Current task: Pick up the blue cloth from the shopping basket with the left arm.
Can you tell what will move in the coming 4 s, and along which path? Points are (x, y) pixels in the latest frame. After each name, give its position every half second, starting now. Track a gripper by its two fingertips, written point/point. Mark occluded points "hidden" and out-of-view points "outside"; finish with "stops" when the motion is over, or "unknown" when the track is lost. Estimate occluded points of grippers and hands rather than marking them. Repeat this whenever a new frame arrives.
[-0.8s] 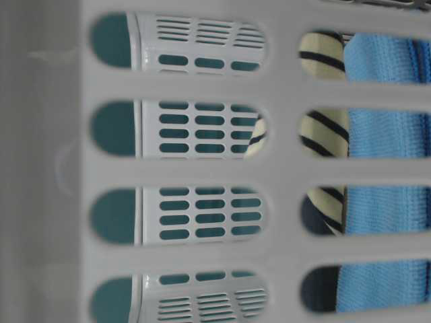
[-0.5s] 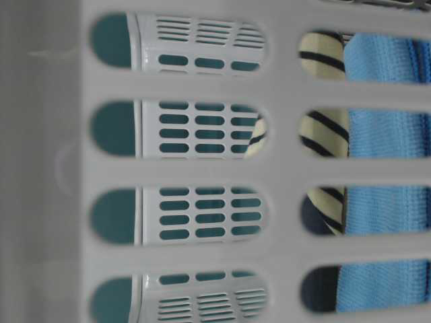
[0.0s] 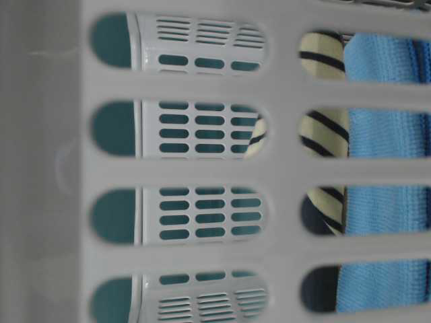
blue cloth: (389, 173) (389, 173) (389, 173) (391, 174) (291, 172) (164, 170) (84, 168) hidden hidden
black robot gripper: outside outside (273, 157)/(263, 201) (397, 157)/(395, 190) outside outside outside outside outside

